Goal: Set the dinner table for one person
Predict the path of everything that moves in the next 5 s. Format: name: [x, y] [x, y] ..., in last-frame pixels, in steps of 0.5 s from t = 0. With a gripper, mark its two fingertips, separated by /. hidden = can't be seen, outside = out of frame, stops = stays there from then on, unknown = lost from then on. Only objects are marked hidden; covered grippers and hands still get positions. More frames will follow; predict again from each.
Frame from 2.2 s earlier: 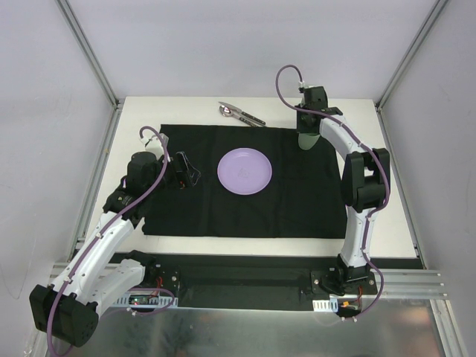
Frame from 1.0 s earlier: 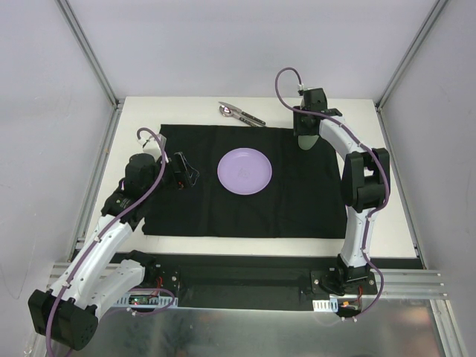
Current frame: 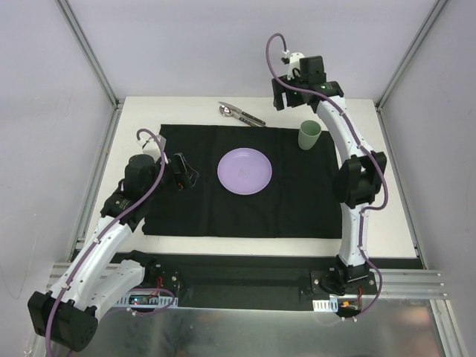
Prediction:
robot's left gripper: [176, 175]/[197, 173] [179, 175]/[201, 173] [182, 167]/[203, 164] [185, 162]/[206, 160] [192, 140]/[213, 139] [194, 141]/[216, 139] [209, 125]/[229, 124] [226, 123]/[243, 121] [230, 120]/[247, 117] [231, 120]/[247, 114] [233, 119]/[247, 112]
robot's right gripper: [276, 104]/[295, 98] [263, 118]/[280, 113] [253, 121]/[268, 118] [252, 118]/[268, 115] [255, 105]/[271, 101] [254, 117]/[270, 113] [264, 92]/[283, 87] [277, 99]/[299, 94] [282, 120]/[305, 114] [287, 133]/[309, 125] [288, 140]/[311, 133]

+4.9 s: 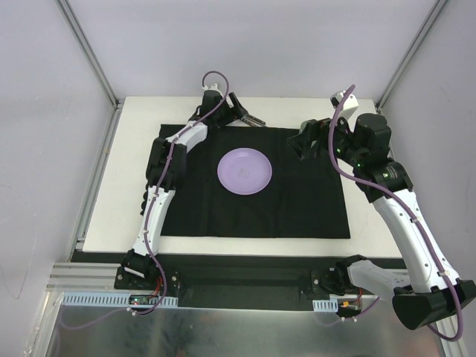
robot's left gripper: [233, 119]/[247, 112] [233, 118]/[247, 109] [235, 117]/[245, 111] [237, 119]/[242, 115] [237, 118]/[240, 116] [238, 118]/[239, 117] [236, 119]/[241, 115] [239, 120]/[243, 117] [244, 112]/[249, 109] [248, 97]/[256, 93] [244, 107]/[254, 99]
robot's right gripper: [288, 139]/[311, 132] [289, 141]/[312, 134] [290, 141]/[314, 134] [291, 142]/[315, 135] [292, 143]/[315, 136] [292, 144]/[316, 137] [292, 144]/[316, 137] [293, 146]/[316, 139] [291, 150]/[314, 144] [290, 154]/[313, 148] [290, 156]/[312, 150]

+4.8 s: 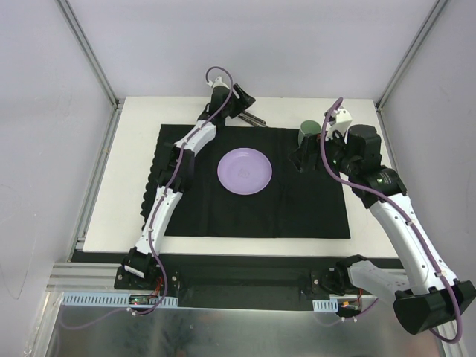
silver spoon: [241, 116] [241, 116] [241, 116] [234, 119] [227, 122] stops
dark-handled fork: [242, 118] [242, 118] [242, 118] [237, 121] [231, 124] stops
robot's left gripper: [244, 107]/[254, 100] [243, 107]/[253, 100] [242, 111]/[252, 103] [237, 115]/[248, 108] [227, 118]/[238, 111] [228, 109]/[239, 102] [241, 104]/[250, 97] [248, 110]/[256, 102] [247, 111]/[256, 102] [244, 113]/[254, 105] [241, 108]/[251, 102]
robot's right gripper: [290, 155]/[312, 149] [290, 157]/[312, 151] [290, 157]/[313, 151] [290, 157]/[313, 151] [291, 158]/[313, 152] [291, 158]/[313, 152] [290, 161]/[312, 155] [290, 163]/[313, 157] [291, 164]/[313, 159] stops

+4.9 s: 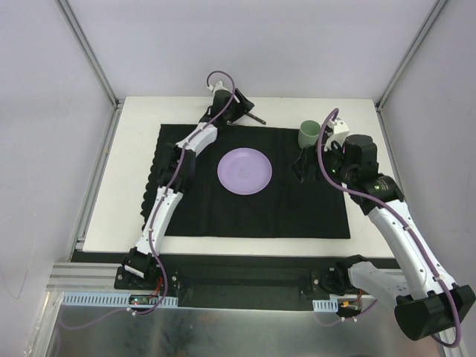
robot's left gripper: [241, 111]/[252, 104] [233, 85]/[244, 79] [217, 98]/[229, 94] [211, 113]/[223, 108] [207, 115]/[218, 111] [203, 113]/[213, 108] [200, 112]/[210, 106] [199, 112]/[208, 106] [197, 115]/[207, 109] [197, 116]/[207, 110] [200, 119]/[208, 113]
robot's right gripper: [291, 167]/[313, 161] [275, 165]/[294, 160] [253, 139]/[270, 133] [247, 134]/[263, 127] [247, 130]/[263, 120] [249, 124]/[265, 113] [254, 127]/[269, 114] [258, 127]/[272, 112] [261, 124]/[271, 112] [265, 122]/[269, 117] [264, 123]/[269, 117]

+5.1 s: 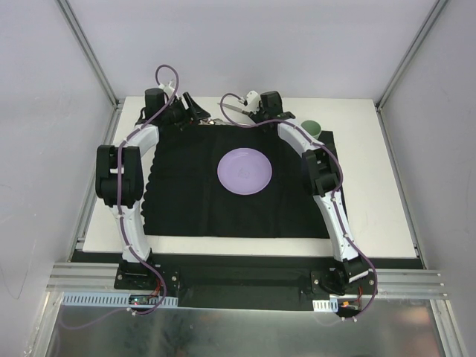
robot's left gripper: [201, 120]/[210, 114] [205, 122]/[214, 116] [210, 123]/[219, 117] [220, 127]/[231, 122] [217, 128]/[229, 122] [218, 124]/[229, 117] [220, 122]/[232, 115] [224, 120]/[228, 118] [225, 122]/[230, 118] stops
robot's right gripper: [263, 123]/[269, 117] [258, 125]/[266, 118] [255, 110]/[266, 103] [263, 108]/[276, 100] [271, 119]/[284, 112] [273, 128]/[286, 121] [275, 131]/[288, 124] stops

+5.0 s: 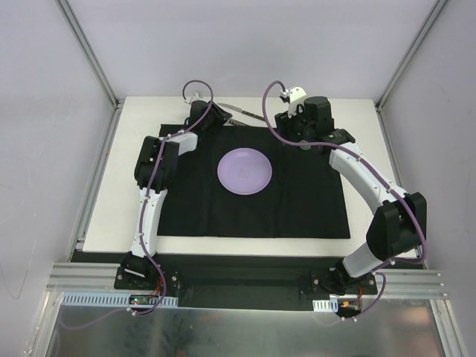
silver spoon: [225, 121] [225, 121] [225, 121] [225, 121] [225, 121] [225, 121] [219, 121] [210, 121] stops
dark-handled fork: [229, 120] [229, 120] [229, 120] [229, 120] [229, 120] [229, 120] [219, 121] [207, 122] [202, 123] stops
robot's left gripper: [227, 119]/[231, 115] [226, 117]/[230, 113] [224, 115]/[229, 110] [222, 111]/[227, 106] [219, 115]/[225, 111] [216, 117]/[222, 112] [202, 118]/[209, 114] [184, 119]/[191, 114] [180, 118]/[189, 113] [186, 104]/[195, 99] [194, 111]/[203, 106]

